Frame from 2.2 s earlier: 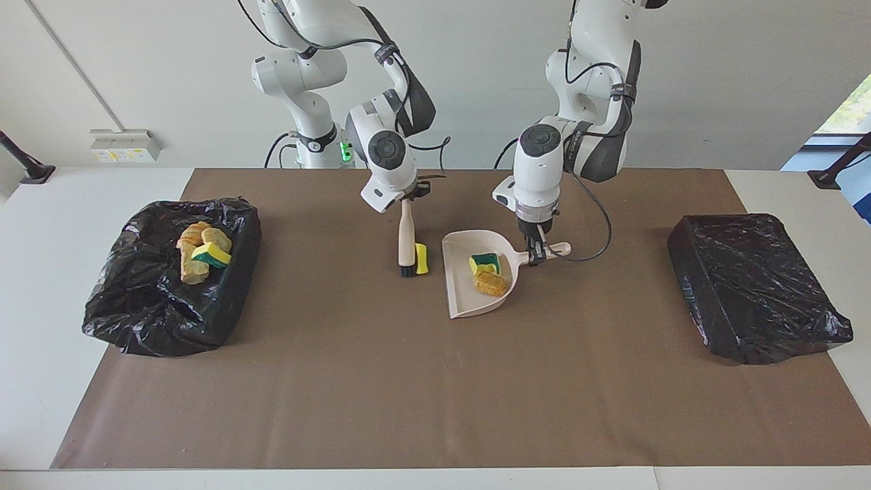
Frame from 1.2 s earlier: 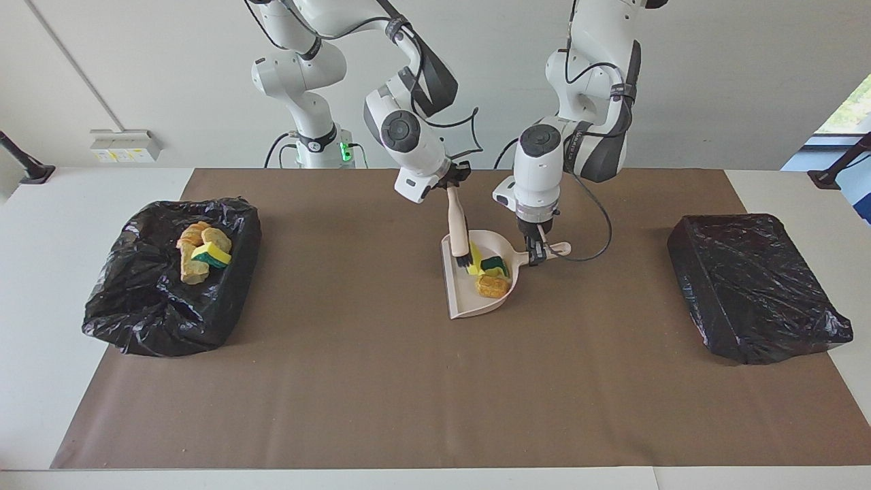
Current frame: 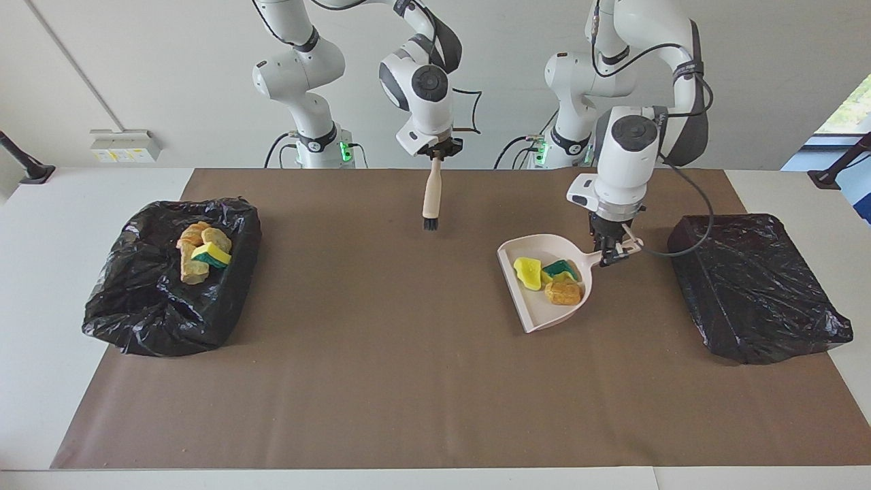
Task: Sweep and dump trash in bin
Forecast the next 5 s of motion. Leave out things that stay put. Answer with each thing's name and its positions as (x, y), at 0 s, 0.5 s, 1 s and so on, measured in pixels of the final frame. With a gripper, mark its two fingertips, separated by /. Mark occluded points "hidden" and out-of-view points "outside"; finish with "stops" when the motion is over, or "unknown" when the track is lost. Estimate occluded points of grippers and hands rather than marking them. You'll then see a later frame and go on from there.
pink dustpan: (547, 279) (714, 251) (776, 238) (803, 240) (821, 249) (837, 242) (842, 239) (842, 233) (842, 229) (813, 235) (715, 257)
yellow sponge piece: (528, 272) (690, 246) (750, 236) (771, 239) (768, 248) (756, 254) (760, 251) (761, 250) (761, 250) (760, 250) hidden
green and yellow sponge: (559, 272) (725, 239) (785, 226) (811, 228) (806, 241) (814, 241) (816, 241) (812, 235) (793, 240) (751, 270) hidden
golden bread piece: (562, 291) (740, 260) (805, 244) (829, 246) (787, 263) (731, 283) (730, 284) (729, 284) (729, 284) (729, 284) hidden
robot's left gripper: (671, 236)/(679, 246) (768, 209)/(782, 218) (839, 192)/(855, 200) (862, 204)/outside outside outside outside outside outside outside (749, 211)/(762, 220)
robot's right gripper: (436, 166)/(444, 167) (433, 166)/(442, 167) (423, 173)/(448, 173) (396, 183)/(432, 180) (361, 193)/(401, 189) (319, 179)/(363, 175) (309, 179)/(354, 176) (285, 159)/(331, 157) (246, 107)/(294, 107) (201, 114)/(246, 117) (201, 115)/(248, 117)

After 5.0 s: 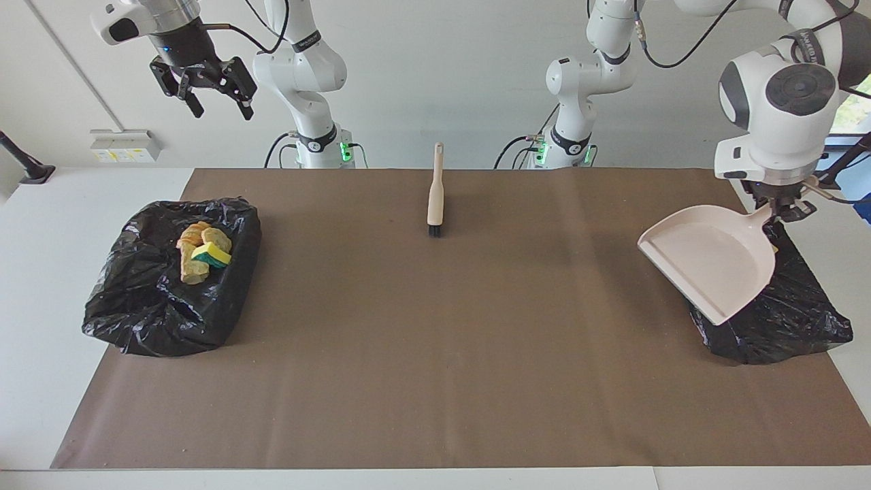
pink dustpan: (713, 257) (630, 275) (526, 289) (475, 319) (446, 335) stops
robot's left gripper: (747, 211)/(760, 221) (635, 224)/(648, 232) (521, 236)/(535, 240) (461, 271)/(475, 272) (439, 286)/(452, 286) (445, 287)/(483, 291) (492, 266)/(534, 268) (566, 230)/(613, 234) (635, 181)/(686, 186) (674, 156)/(727, 163) (672, 156)/(726, 163)
robot's right gripper: (201, 115)/(248, 117) (184, 121)/(231, 123) (184, 127)/(230, 130) (179, 139)/(225, 143) (190, 140)/(237, 142) (179, 137)/(228, 141) stops

